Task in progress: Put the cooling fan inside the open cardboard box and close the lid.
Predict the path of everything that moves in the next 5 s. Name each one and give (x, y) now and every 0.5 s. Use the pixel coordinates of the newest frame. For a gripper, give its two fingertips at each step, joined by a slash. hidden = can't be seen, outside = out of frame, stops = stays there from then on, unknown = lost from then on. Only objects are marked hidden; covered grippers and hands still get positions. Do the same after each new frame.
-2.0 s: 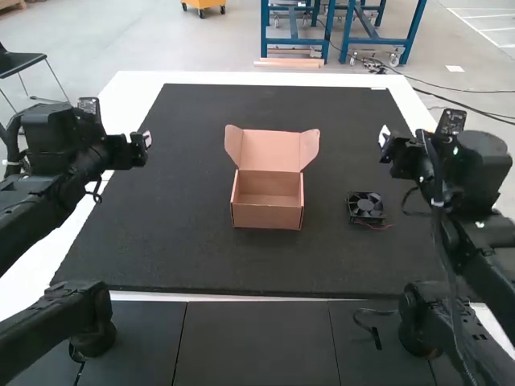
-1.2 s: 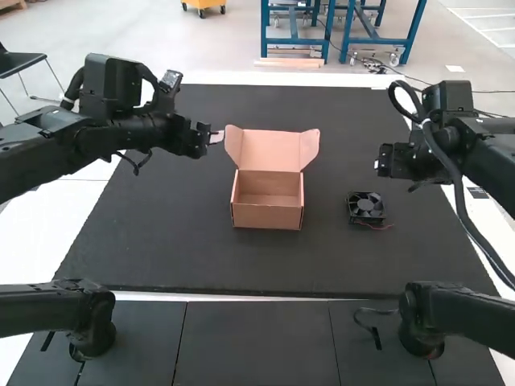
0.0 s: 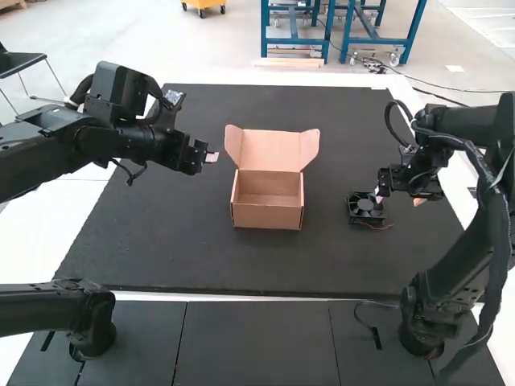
black cooling fan: (366, 208) (366, 208) (366, 208) (366, 208) (366, 208) (366, 208) (366, 208) (367, 210) (360, 211) (335, 206) (309, 201)
robot's left gripper: (179, 145)/(212, 156) (179, 145)/(212, 156) (179, 145)/(212, 155) (179, 143)/(213, 154) (179, 142)/(213, 152) (180, 132)/(214, 143) (180, 134)/(214, 145) (180, 143)/(213, 154) (180, 155)/(213, 167) (169, 153)/(202, 163) (159, 158)/(193, 168)
robot's right gripper: (381, 200)/(414, 201) (379, 199)/(410, 202) (380, 201)/(412, 204) (379, 207)/(411, 209) (381, 204)/(410, 206) (382, 207)/(405, 209) (382, 210)/(393, 211) (383, 212)/(383, 212) (385, 202)/(385, 202) (388, 193)/(388, 193) (344, 195)/(344, 195)

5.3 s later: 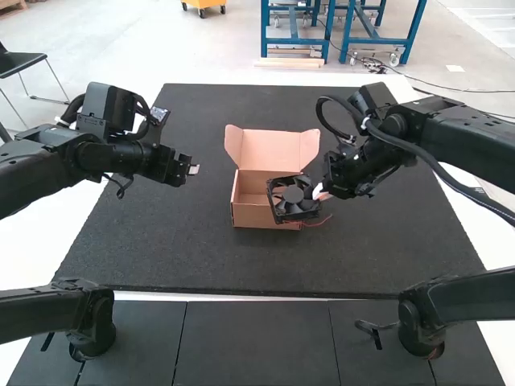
black cooling fan: (294, 199) (269, 197) (255, 192) (259, 183) (265, 183) (272, 183) (266, 184) (273, 178) (273, 184) (271, 192) (269, 200)
robot's right gripper: (317, 196)/(317, 196) (288, 200)/(288, 200) (273, 189)/(273, 189) (288, 188)/(288, 188) (294, 183)/(295, 183) (291, 184)/(291, 184) (287, 183)/(287, 183) (293, 177)/(293, 177) (292, 183)/(292, 183) (286, 193)/(286, 193) (281, 194)/(287, 196)

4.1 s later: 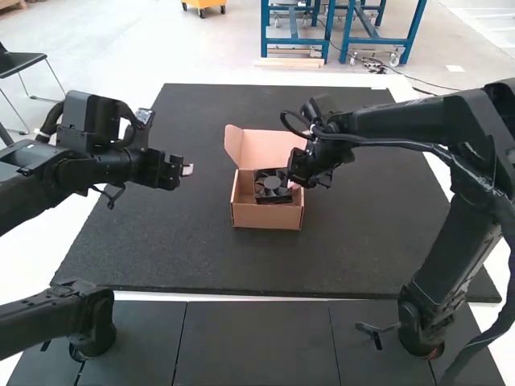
black cooling fan: (274, 186) (271, 193) (268, 201) stops
robot's left gripper: (151, 161)/(187, 168) (151, 160)/(187, 166) (151, 160)/(187, 165) (152, 159)/(188, 164) (160, 158)/(195, 163) (168, 158)/(203, 160) (176, 157)/(209, 159) (172, 153)/(205, 153) (176, 154)/(207, 154) (180, 143)/(212, 143) (185, 139)/(216, 139)
robot's right gripper: (292, 186)/(292, 186) (285, 195)/(285, 195) (280, 193)/(287, 196) (263, 165)/(286, 170) (296, 143)/(321, 146) (307, 147)/(337, 148) (303, 149)/(332, 150) (300, 150)/(328, 150) (303, 148)/(331, 148) (302, 151)/(330, 151) (300, 143)/(328, 144)

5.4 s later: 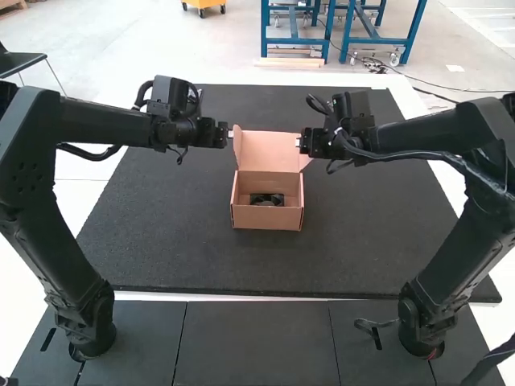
robot's left gripper: (198, 133)/(228, 133) (198, 132)/(229, 132) (202, 133)/(232, 134) (204, 134)/(234, 134) (204, 134)/(234, 134) (206, 134)/(236, 134) (206, 139)/(236, 139) (206, 142)/(236, 143) (205, 145)/(235, 145) (204, 150)/(234, 151) (202, 148)/(233, 149)
robot's right gripper: (299, 144)/(325, 145) (301, 141)/(321, 141) (301, 141)/(320, 141) (306, 140)/(315, 140) (309, 140)/(312, 140) (309, 140)/(310, 140) (309, 140)/(310, 140) (308, 144)/(309, 144) (301, 154)/(302, 154) (302, 165)/(303, 165) (303, 170)/(304, 170)

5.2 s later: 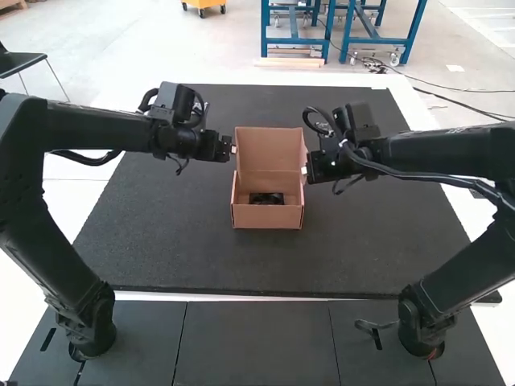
black cooling fan: (266, 203) (267, 204) (263, 207) (262, 209) (261, 210) (259, 213) stops
brown cardboard box: (268, 178) (268, 179) (264, 183) (263, 187) (261, 191) (260, 195) (259, 198) (259, 198) (259, 199) (259, 203) (259, 208)
robot's left gripper: (201, 149)/(232, 150) (200, 150)/(230, 151) (198, 156)/(228, 157) (194, 160)/(225, 161) (191, 167)/(222, 169) (184, 162)/(216, 165) (175, 154)/(208, 156) (175, 126)/(209, 127) (197, 142)/(230, 146) (202, 156)/(234, 162) (199, 175)/(230, 182)
robot's right gripper: (305, 172)/(305, 172) (303, 173)/(303, 173) (298, 180)/(298, 180) (295, 189)/(295, 189) (295, 196)/(295, 196) (294, 201)/(295, 201) (280, 201)/(306, 198) (299, 160)/(327, 156) (312, 159)/(342, 156) (320, 140)/(351, 140) (322, 137)/(353, 138)

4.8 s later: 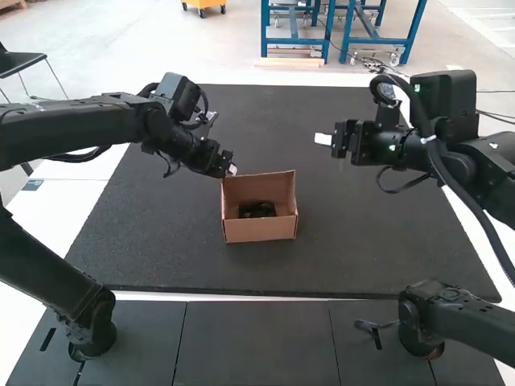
robot's left gripper: (200, 166)/(231, 174) (200, 174)/(231, 181) (199, 181)/(230, 188) (198, 191)/(228, 199) (197, 199)/(227, 207) (196, 200)/(227, 210) (179, 152)/(213, 162) (137, 139)/(176, 143) (98, 153)/(141, 155) (112, 170)/(152, 172) (109, 182)/(148, 183)
robot's right gripper: (321, 138)/(352, 138) (324, 153)/(356, 151) (324, 167)/(356, 162) (321, 177)/(352, 170) (321, 178)/(352, 171) (321, 177)/(352, 170) (322, 148)/(356, 142) (352, 118)/(391, 118) (375, 149)/(414, 149) (373, 171)/(412, 170) (378, 182)/(414, 187)

